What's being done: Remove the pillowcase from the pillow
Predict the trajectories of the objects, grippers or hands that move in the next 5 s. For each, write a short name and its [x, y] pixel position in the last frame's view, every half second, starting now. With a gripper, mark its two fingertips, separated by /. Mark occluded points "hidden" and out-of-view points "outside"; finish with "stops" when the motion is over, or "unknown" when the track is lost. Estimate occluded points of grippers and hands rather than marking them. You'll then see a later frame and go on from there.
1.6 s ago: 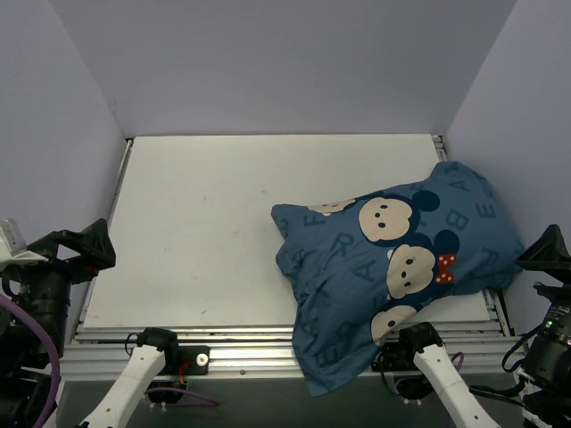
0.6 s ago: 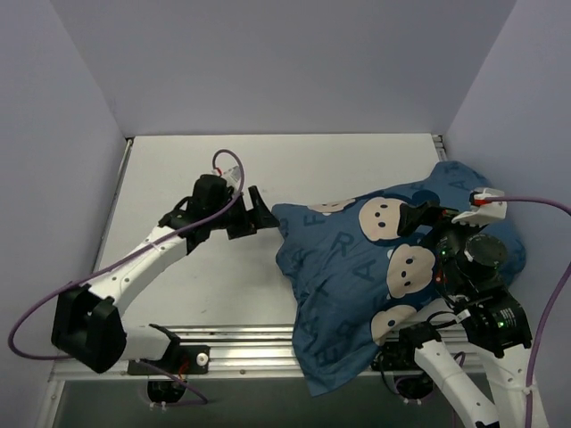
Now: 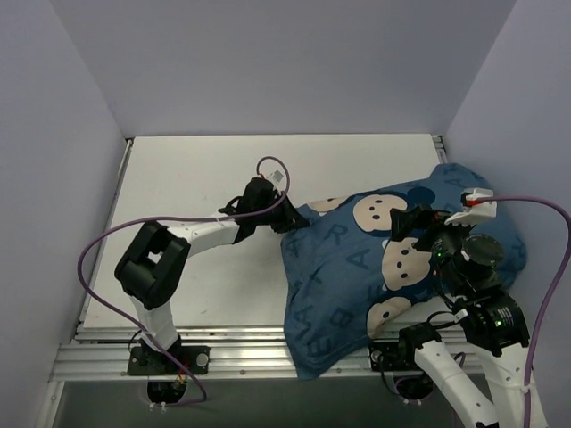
blue Mickey Mouse pillowcase: [393, 259] [361, 261] [329, 263] [299, 264] [297, 257] [299, 253] [299, 252] [310, 241] [342, 219] [302, 249] [295, 258]
robot's left gripper: [307, 224]/[308, 223] [212, 210]/[212, 209] [202, 268]/[226, 259] [210, 224]/[238, 220] [231, 255]/[257, 252] [224, 235]/[251, 230] [235, 240]/[260, 232] [254, 238]/[276, 229] [275, 228]/[297, 219] [210, 251]/[233, 236] [198, 230]/[227, 217]
robot's right gripper: [393, 209]/[428, 213] [383, 209]/[416, 213] [356, 209]/[386, 216] [346, 219]/[374, 228] [315, 185]/[340, 190] [341, 182]/[367, 188] [322, 205]/[342, 211] [325, 187]/[325, 187] [297, 181]/[297, 181] [244, 241]/[259, 230] [277, 235]/[306, 225]

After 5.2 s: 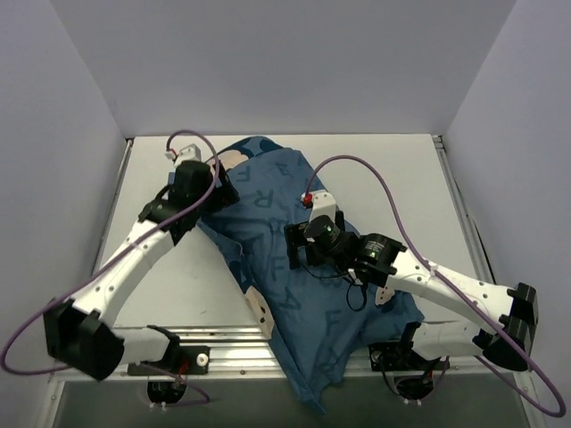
blue Mickey Mouse pillowcase: [294, 259] [297, 232] [298, 217] [299, 214] [300, 214] [300, 215] [304, 217] [317, 218] [323, 218] [329, 213] [337, 205]
robot's left gripper: [207, 205]/[235, 193] [213, 241]/[235, 226] [217, 247]/[241, 237] [193, 228]/[221, 215] [191, 236]/[218, 222] [190, 248]/[216, 234] [211, 251]/[220, 245] [230, 250]/[232, 249] [221, 245]/[247, 235] [244, 229]/[269, 225] [213, 245]/[223, 240]
robot's right gripper: [289, 252]/[319, 243] [311, 227]/[342, 225] [303, 182]/[334, 178] [275, 254]/[298, 245] [285, 267]/[310, 260] [231, 219]/[259, 211] [249, 222]/[257, 220] [299, 229]/[299, 229] [301, 232]/[301, 232] [300, 231]/[300, 231] [313, 222]/[313, 222]

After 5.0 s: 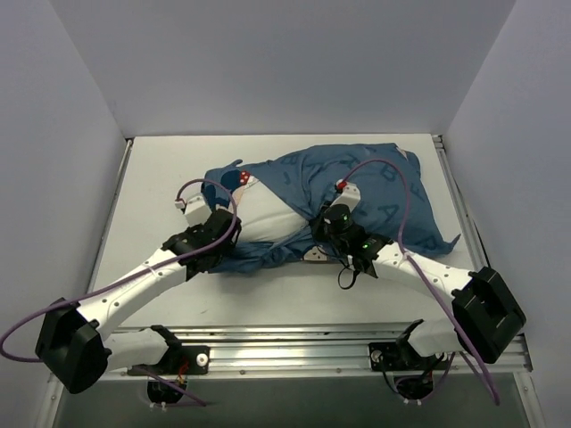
blue Mickey Mouse pillowcase: [337, 205] [335, 206] [332, 206] [330, 207] [328, 206] [319, 198] [309, 185] [311, 181] [312, 190] [315, 195] [316, 194]
white pillow: [319, 207] [320, 207] [321, 207] [321, 207] [320, 206] [313, 198] [305, 186] [306, 182] [307, 190] [309, 196] [310, 196]
robot's left gripper: [213, 245]/[223, 240] [230, 252]/[235, 249] [239, 249]/[240, 248] [240, 249]/[241, 249] [239, 253]/[240, 252] [250, 252]/[250, 251] [253, 256]/[254, 256] [261, 250]/[261, 250] [252, 265]/[252, 265] stops
robot's right gripper: [313, 221]/[313, 221] [314, 222]/[316, 223] [266, 210]/[289, 204] [252, 239]/[283, 231] [248, 243]/[275, 236] [258, 226]/[259, 226] [271, 200]/[271, 201] [274, 188]/[274, 188] [294, 126]/[294, 126] [251, 227]/[261, 225] [256, 251]/[281, 247]

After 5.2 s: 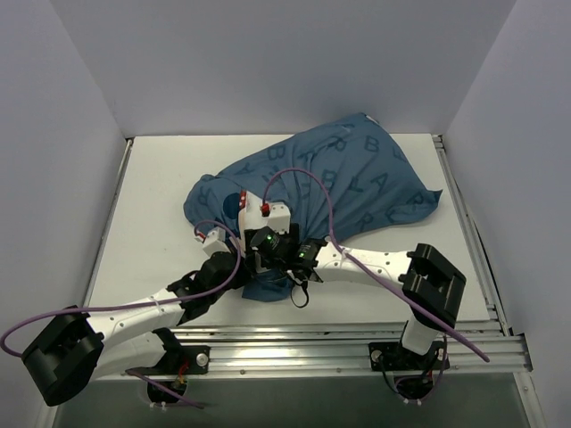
blue Mickey Mouse pillowcase: [316, 194] [316, 194] [316, 190] [314, 186] [312, 192] [328, 201] [327, 198] [332, 196] [331, 194] [328, 198] [325, 198]
white pillow: [310, 196] [310, 196] [310, 191] [309, 187] [309, 196] [321, 208] [319, 207] [314, 204] [308, 200] [307, 220] [305, 225]
robot's left gripper: [256, 266]/[257, 266] [256, 267]/[257, 267] [261, 258]/[261, 258] [260, 250]/[261, 249] [251, 244]/[252, 243] [233, 262]/[247, 254] [238, 231]/[261, 225] [240, 230]/[243, 229] [211, 236]/[212, 234] [220, 241]/[224, 237] [188, 221]/[210, 204]
robot's right gripper: [251, 255]/[278, 251] [265, 251]/[266, 251] [260, 232]/[260, 232] [260, 214]/[260, 214] [292, 232]/[293, 232] [305, 265]/[305, 265] [292, 262]/[292, 261] [291, 256]/[291, 256] [323, 233]/[324, 233] [316, 272]/[316, 272] [313, 248]/[339, 240]

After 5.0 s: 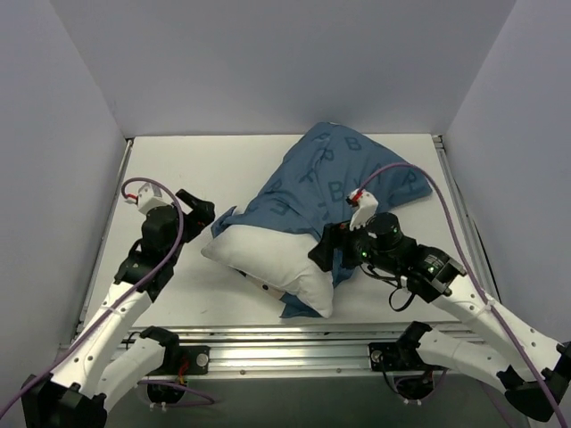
blue Mickey Mouse pillowcase: [325, 198] [328, 198] [258, 200] [234, 187] [236, 184] [236, 185] [232, 184] [232, 184] [234, 189] [235, 187] [239, 187]
white pillow: [305, 225] [305, 225] [278, 220] [266, 203] [269, 199] [269, 200] [269, 199] [269, 199] [279, 205] [278, 223] [278, 217]
robot's left gripper: [189, 222]/[211, 204] [230, 233]/[252, 224] [259, 274]/[281, 273] [270, 241]/[293, 236] [250, 222]/[273, 215] [231, 247]/[251, 233] [242, 240]/[260, 230] [253, 233]/[272, 233] [239, 222]/[239, 222] [215, 227]/[215, 227] [206, 221]/[230, 210]
robot's right gripper: [311, 253]/[335, 245] [335, 209]/[363, 214] [280, 197]/[303, 192] [281, 174]/[310, 167] [309, 216]/[340, 211] [291, 251]/[318, 250] [294, 249]/[294, 249] [295, 249]/[295, 249] [317, 238]/[317, 238] [353, 234]/[353, 234] [324, 245]/[350, 241]

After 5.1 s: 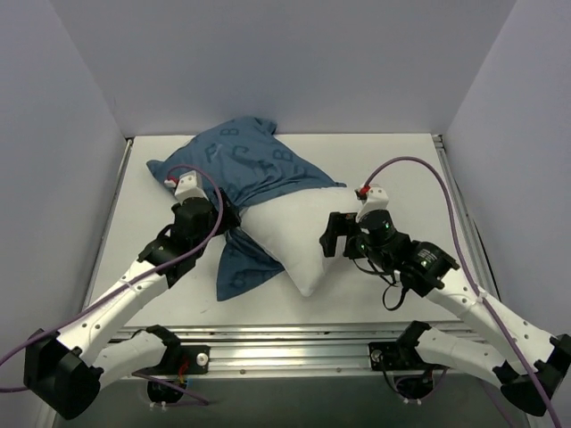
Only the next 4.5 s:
blue Mickey Mouse pillowcase: [239, 187] [236, 187] [237, 193] [240, 207] [241, 217] [238, 221] [231, 212] [229, 209] [227, 204] [222, 200]
white pillow: [278, 216] [280, 218] [284, 220] [293, 228] [306, 234] [304, 234] [305, 234] [307, 234] [307, 229] [302, 222]
robot's left gripper: [208, 218]/[236, 208] [274, 157]/[303, 167] [298, 168]/[319, 181] [289, 161]/[289, 161] [260, 157]/[260, 157] [236, 153]/[264, 151] [236, 214]/[267, 215] [253, 252]/[279, 254] [254, 255]/[274, 257] [255, 258]/[276, 259]
robot's right gripper: [323, 239]/[353, 237] [340, 204]/[364, 218] [339, 207]/[339, 207] [344, 213]/[344, 213] [371, 226]/[372, 226] [356, 215]/[373, 219] [346, 200]/[379, 204] [310, 239]/[342, 231] [298, 255]/[325, 245] [307, 243]/[307, 243]

